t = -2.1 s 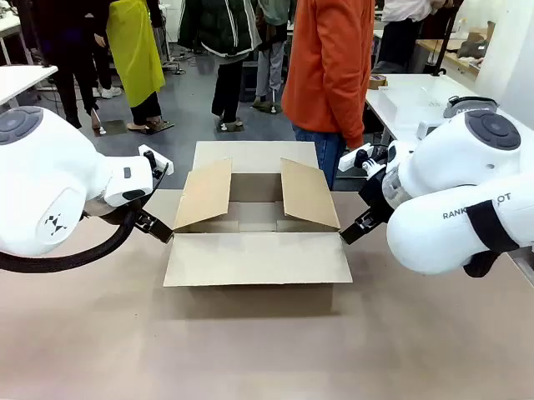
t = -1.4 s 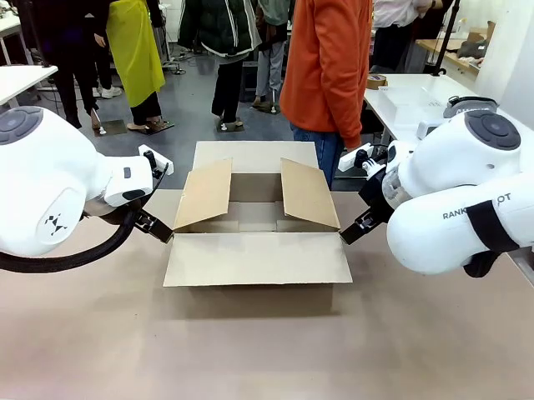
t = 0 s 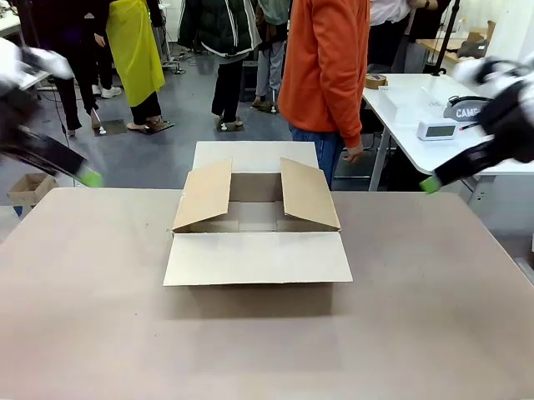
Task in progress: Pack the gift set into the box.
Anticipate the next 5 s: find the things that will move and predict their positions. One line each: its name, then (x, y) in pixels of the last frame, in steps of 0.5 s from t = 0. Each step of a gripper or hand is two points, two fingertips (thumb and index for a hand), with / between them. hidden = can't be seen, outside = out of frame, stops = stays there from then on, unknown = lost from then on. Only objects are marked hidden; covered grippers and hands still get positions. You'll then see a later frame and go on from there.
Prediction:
white digital clock: (436, 130) (436, 130) (436, 130) (433, 123) (419, 95) hidden hidden hidden hidden hidden hidden
hand on the left: (343, 158)/(350, 162) (391, 139)/(399, 139) (453, 116)/(464, 113) (444, 122)/(457, 120) (431, 90)/(441, 90) outside outside outside outside (441, 76)/(451, 74) outside
robot's left gripper: (98, 188)/(64, 175) outside outside outside (15, 160)/outside (178, 200)/(139, 215) (198, 196)/(156, 208) (238, 126)/(194, 136) (255, 162)/(214, 169) (246, 177)/(206, 181) (239, 189)/(200, 188)
robot's right gripper: (451, 177)/(419, 190) outside outside outside (498, 158)/(476, 142) (370, 167)/(336, 167) (353, 168)/(318, 172) (335, 192)/(299, 195) (334, 195)/(299, 197) stops

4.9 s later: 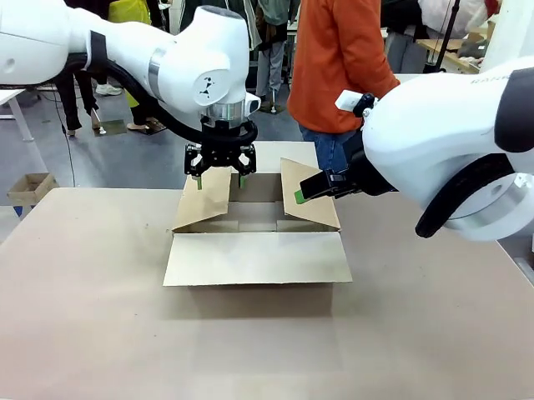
robot's left gripper: (241, 187)/(202, 187) (232, 194)/(194, 191) (227, 191)/(189, 187) (219, 178)/(179, 175) (188, 174)/(146, 178) (166, 176)/(128, 191) (160, 180)/(124, 199) stops
robot's right gripper: (334, 196)/(299, 198) (334, 196)/(299, 198) (334, 196)/(299, 198) (334, 196)/(299, 198) (334, 196)/(299, 198) (334, 196)/(299, 198) (334, 196)/(299, 198) (329, 176)/(290, 186) (321, 162)/(282, 176) (298, 165)/(263, 187) (295, 179)/(262, 194)

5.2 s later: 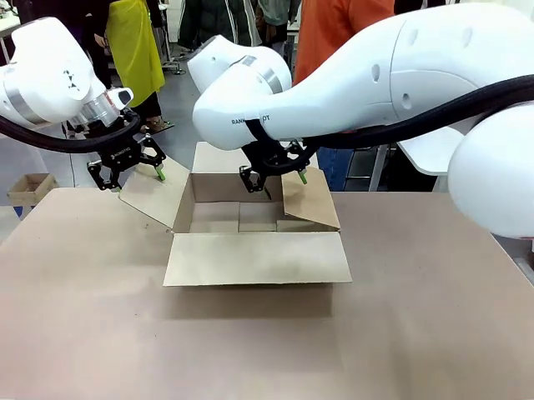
white digital clock: hidden hidden (415, 112) (415, 112) hidden hidden (326, 114) (320, 111) (259, 98) (216, 154) (208, 200)
gray CAMPUS pencil case: hidden hidden hidden hidden hidden (373, 101) (356, 107) (350, 104) (307, 97) (272, 151) (263, 195)
marker pen: hidden hidden hidden hidden hidden hidden hidden hidden hidden (261, 184) (260, 215)
translucent plastic basket: hidden hidden (411, 104) (411, 104) hidden (373, 107) (353, 113) (349, 111) (300, 103) (263, 159) (253, 201)
hand on the left: outside outside outside outside outside (352, 94)/(354, 106) (321, 98)/(327, 113) (305, 92)/(310, 109) (253, 80)/(246, 94) (208, 132)/(200, 143) (209, 178)/(189, 197)
hand on the right: outside outside outside outside outside outside (368, 89)/(380, 97) (370, 86)/(380, 95) (348, 88)/(355, 99) (321, 139)/(328, 151) (306, 184)/(318, 200)
robot's right gripper: (304, 182)/(271, 196) (324, 180)/(290, 194) (362, 157)/(324, 170) (384, 183)/(345, 182) (384, 191)/(347, 187) stops

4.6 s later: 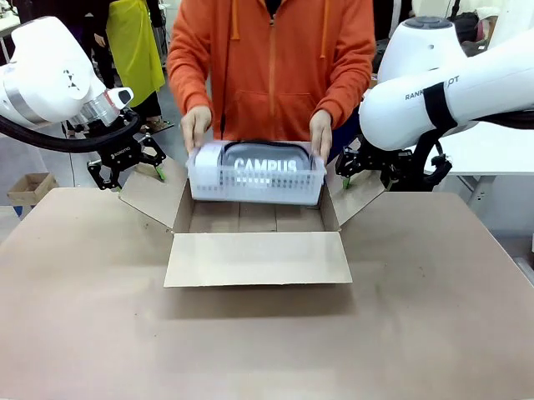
white digital clock: (208, 168) (208, 208) (208, 208) (208, 208) (208, 208) (208, 208) hidden hidden hidden hidden hidden
gray CAMPUS pencil case: (265, 165) (262, 202) (262, 202) (262, 202) (262, 202) (262, 202) (262, 202) (262, 202) (262, 202) (262, 202) hidden
marker pen: (261, 184) (260, 223) (260, 223) (260, 223) (260, 223) (260, 223) (260, 223) (260, 223) (260, 223) (260, 223) hidden
translucent plastic basket: (256, 173) (253, 208) (253, 208) (253, 208) (253, 208) (253, 208) (253, 208) (253, 208) (253, 208) (253, 208) hidden
hand on the left: (199, 145)/(191, 156) (212, 187)/(189, 207) outside outside outside (174, 154)/(165, 162) (190, 162)/(185, 175) (209, 171)/(212, 192) (191, 174)/(202, 199) (150, 220)/(174, 241) (207, 202)/(194, 233)
hand on the right: (315, 152)/(323, 163) (304, 192)/(317, 209) (310, 183)/(319, 196) (316, 174)/(321, 182) outside (348, 158)/(343, 166) (326, 165)/(323, 177) (300, 175)/(299, 190) (308, 175)/(315, 183) (305, 178)/(324, 187) (297, 183)/(306, 188)
robot's left gripper: (160, 179)/(124, 196) (160, 179)/(124, 196) (160, 179)/(124, 196) (161, 177)/(125, 195) (76, 107)/(66, 148) (25, 136)/(41, 182) (11, 120)/(27, 168) (15, 124)/(30, 172) stops
robot's right gripper: (385, 189)/(347, 185) (385, 189)/(347, 185) (385, 189)/(347, 185) (384, 187)/(346, 184) (430, 148)/(407, 122) (464, 189)/(464, 153) (467, 168)/(465, 133) stops

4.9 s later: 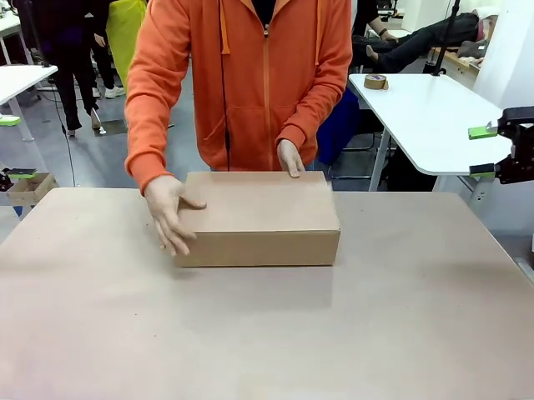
brown cardboard box: (257, 219) (259, 233) (259, 239) stops
hand on the left: (205, 205)/(194, 238) (215, 190)/(192, 217) (222, 182)/(194, 206) (227, 181)/(198, 201) stops
hand on the right: (295, 176)/(304, 180) (301, 213)/(317, 220) (301, 215)/(319, 225) (296, 193)/(313, 208) (294, 179)/(309, 197) stops
robot's left gripper: (14, 124)/(30, 172) (14, 124)/(30, 172) (14, 124)/(30, 172) (27, 125)/(40, 172) (155, 157)/(165, 180) (165, 177)/(178, 184) (186, 157)/(195, 141) (202, 169)/(205, 141) (222, 185)/(224, 157) (240, 209)/(238, 182) (230, 214)/(230, 186)
robot's right gripper: (467, 171)/(465, 136) (467, 171)/(465, 136) (467, 171)/(465, 136) (458, 171)/(455, 138) (341, 167)/(333, 162) (318, 163)/(312, 166) (301, 149)/(304, 169) (297, 150)/(301, 172) (293, 166)/(299, 188) (280, 192)/(282, 210) (279, 197)/(280, 217)

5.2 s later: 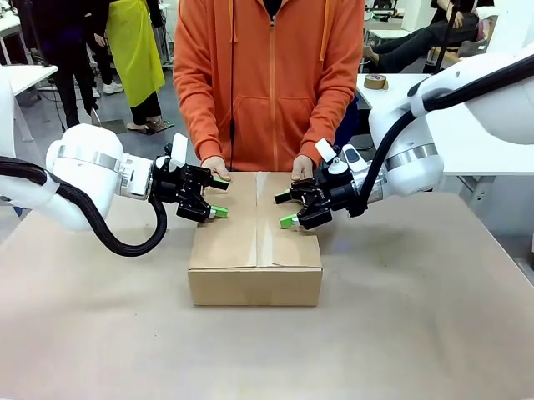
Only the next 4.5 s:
brown tape roll: (375, 82) (375, 82) (375, 82) (375, 82) (375, 82) (375, 82) (363, 85) (340, 91) (308, 102) (275, 113)
hand on the left: (229, 179)/(201, 198) (229, 179)/(201, 198) (230, 177)/(205, 193) (235, 168)/(228, 173) (259, 168)/(253, 173) (284, 168)/(279, 173) (321, 123)/(318, 137) (331, 95)/(332, 117) (298, 113)/(302, 136) (265, 130)/(271, 155)
hand on the right: (295, 179)/(310, 197) (295, 179)/(310, 197) (297, 177)/(309, 193) (306, 163)/(314, 168) (333, 125)/(341, 127) (359, 87)/(368, 86) (353, 81)/(366, 87) (334, 83)/(348, 97) (305, 88)/(317, 105) (275, 92)/(286, 113)

